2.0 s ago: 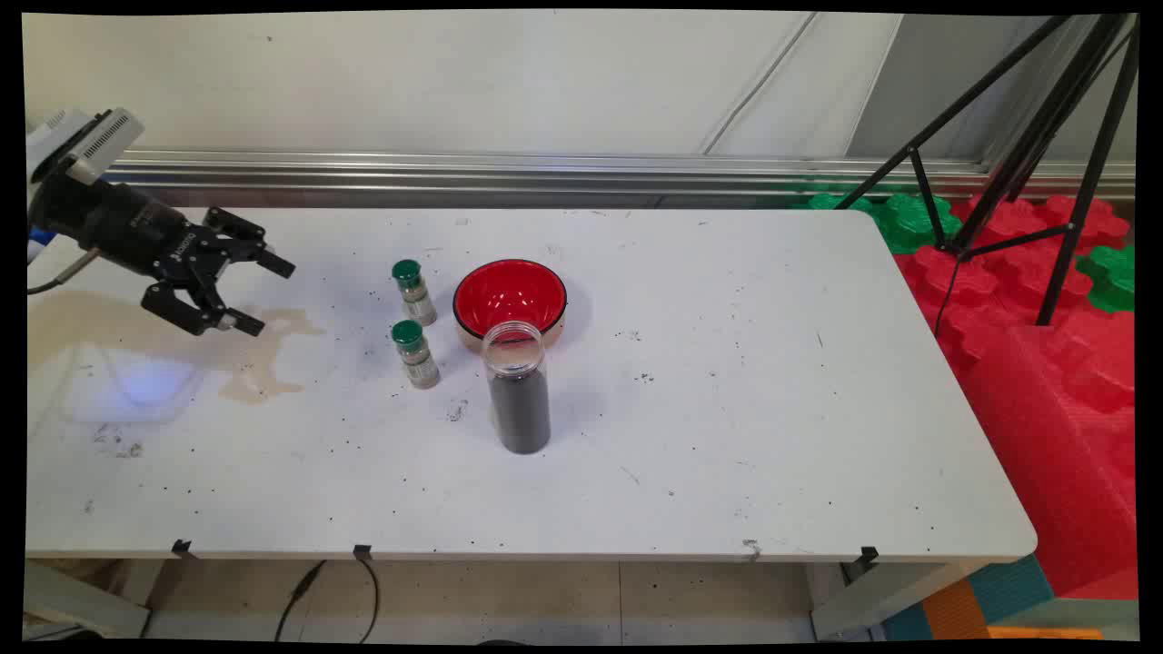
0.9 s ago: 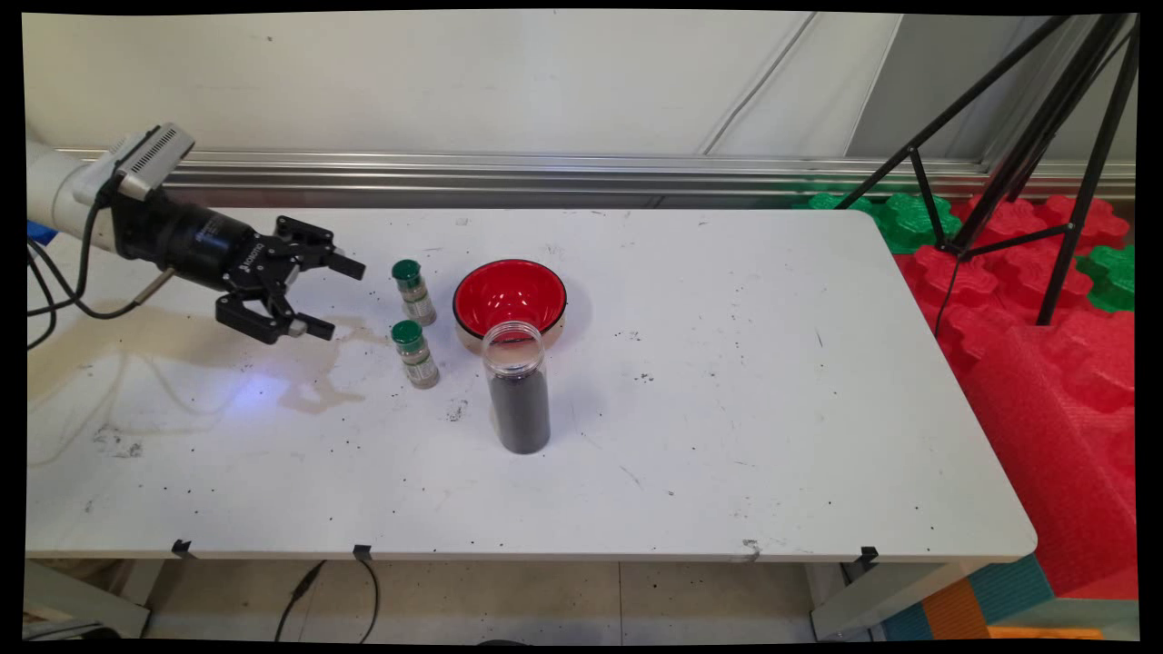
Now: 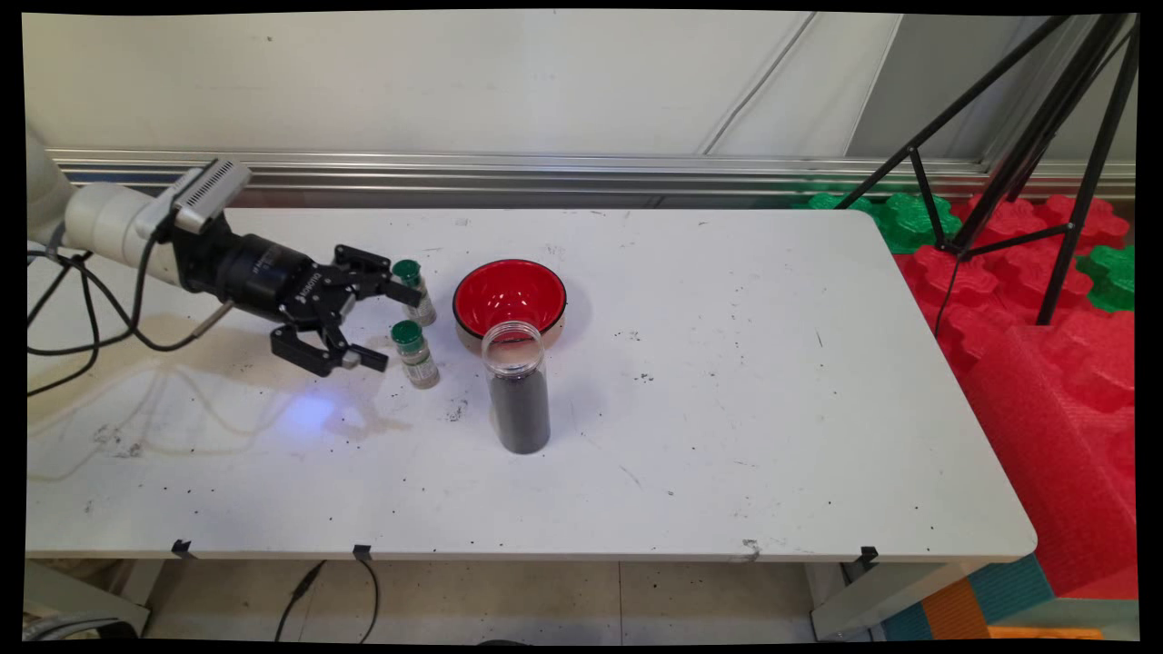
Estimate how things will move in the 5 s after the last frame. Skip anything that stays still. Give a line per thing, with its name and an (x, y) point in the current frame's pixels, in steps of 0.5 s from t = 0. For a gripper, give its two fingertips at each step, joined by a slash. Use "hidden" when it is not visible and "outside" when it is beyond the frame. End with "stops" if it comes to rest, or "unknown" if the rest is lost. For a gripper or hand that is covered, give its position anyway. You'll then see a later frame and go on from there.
clear bottle of dark granules: (518, 389) (518, 389) (518, 389) (518, 389) (518, 389) (521, 385) (521, 384) (527, 358) (529, 303) (527, 238) (524, 173)
black two-finger gripper: (385, 365)/(420, 300) (423, 389)/(454, 324) (457, 397)/(485, 330) (490, 403)/(516, 336) (503, 407)/(529, 340) (519, 400)/(534, 350) (521, 397)/(534, 349) (526, 368)/(537, 321) (529, 310)/(538, 267) (529, 241)/(534, 206) (529, 173)/(530, 145)

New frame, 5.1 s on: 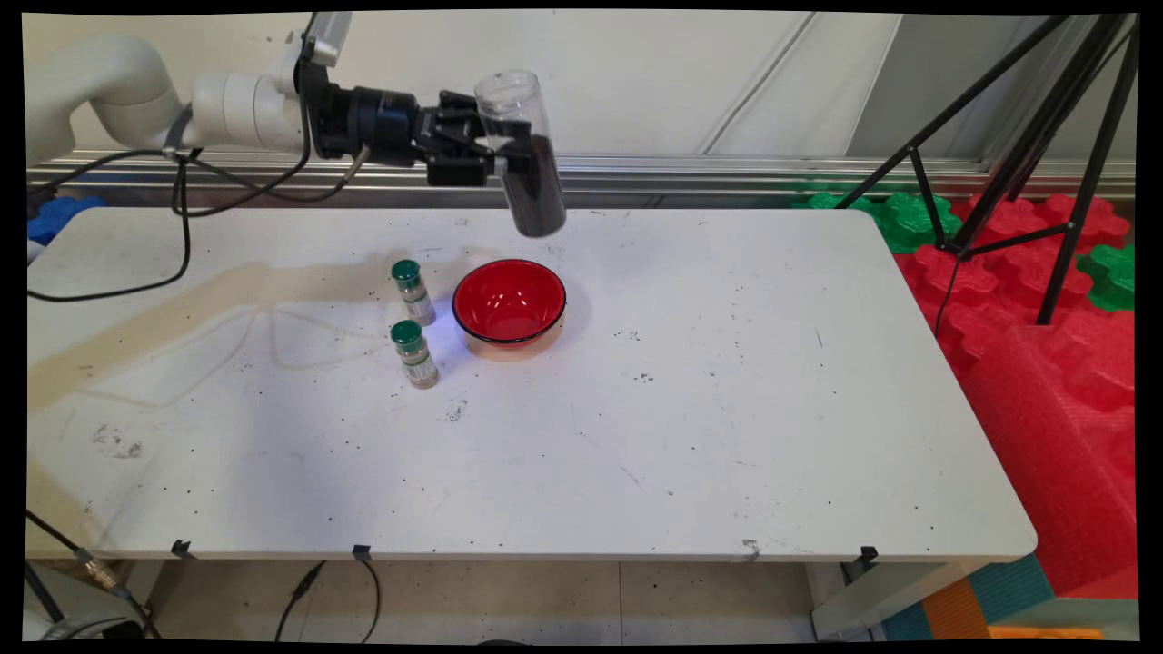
clear bottle of dark granules: (523, 156) (512, 150) (501, 144) (495, 153) (492, 171) (491, 183) stops
black two-finger gripper: (529, 154)/(529, 129) (517, 156)/(518, 126) (505, 157)/(508, 123) (498, 170)/(502, 131) (496, 189)/(500, 147) (494, 203)/(498, 157) (494, 208)/(498, 164) (494, 211)/(498, 167) (495, 212)/(499, 172) stops

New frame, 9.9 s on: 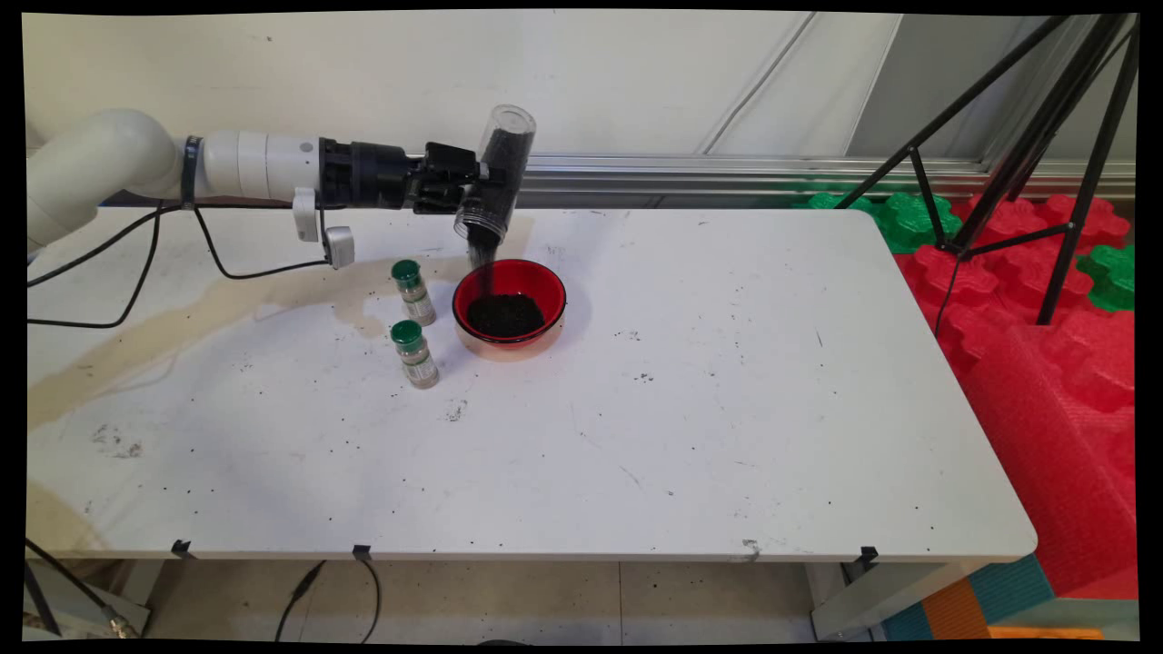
clear bottle of dark granules: (496, 174) (496, 176) (495, 176) (494, 175) (491, 167) (491, 152) (491, 137) (491, 125) stops
black two-finger gripper: (500, 193)/(502, 174) (500, 194)/(502, 173) (500, 199)/(503, 170) (498, 200)/(503, 162) (497, 197)/(503, 149) (497, 182)/(502, 130) (499, 165)/(501, 111) (500, 149)/(499, 96) (502, 142)/(498, 93) stops

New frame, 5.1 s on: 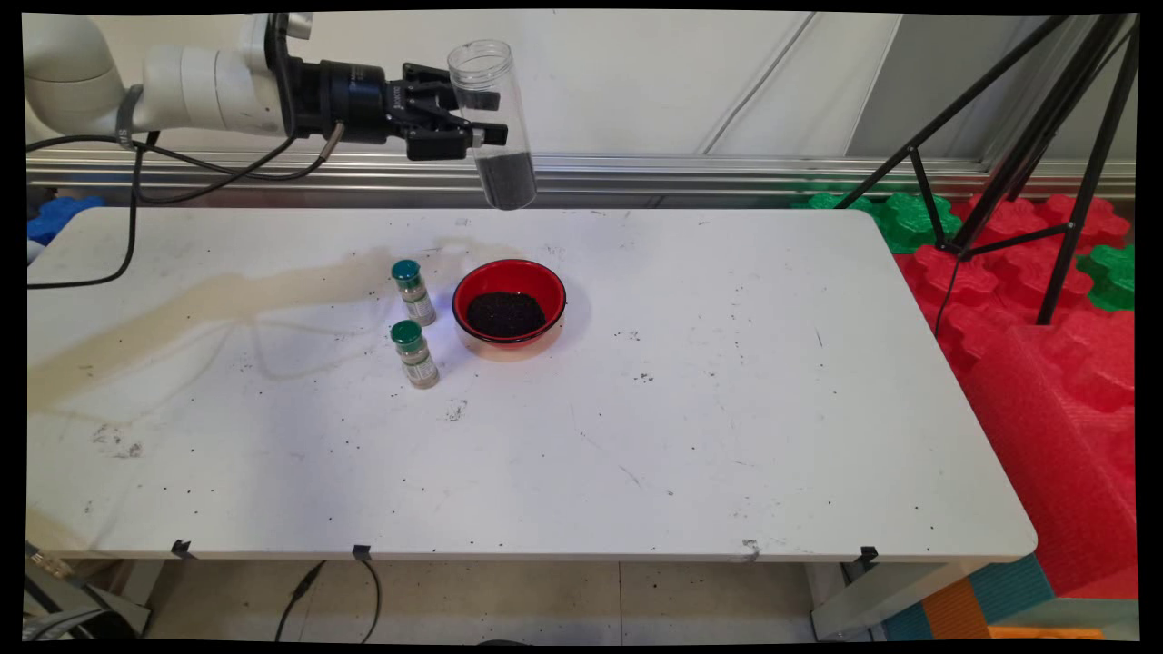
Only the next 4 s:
clear bottle of dark granules: (494, 127) (495, 172) (496, 218) (496, 263) (494, 316) (494, 348) (494, 371) (492, 383) (491, 389)
black two-finger gripper: (507, 136)/(500, 102) (504, 182)/(502, 145) (502, 228)/(505, 188) (500, 275)/(507, 232) (496, 334)/(507, 283) (500, 368)/(510, 316) (496, 390)/(509, 338) (494, 401)/(507, 352) (492, 407)/(505, 358)

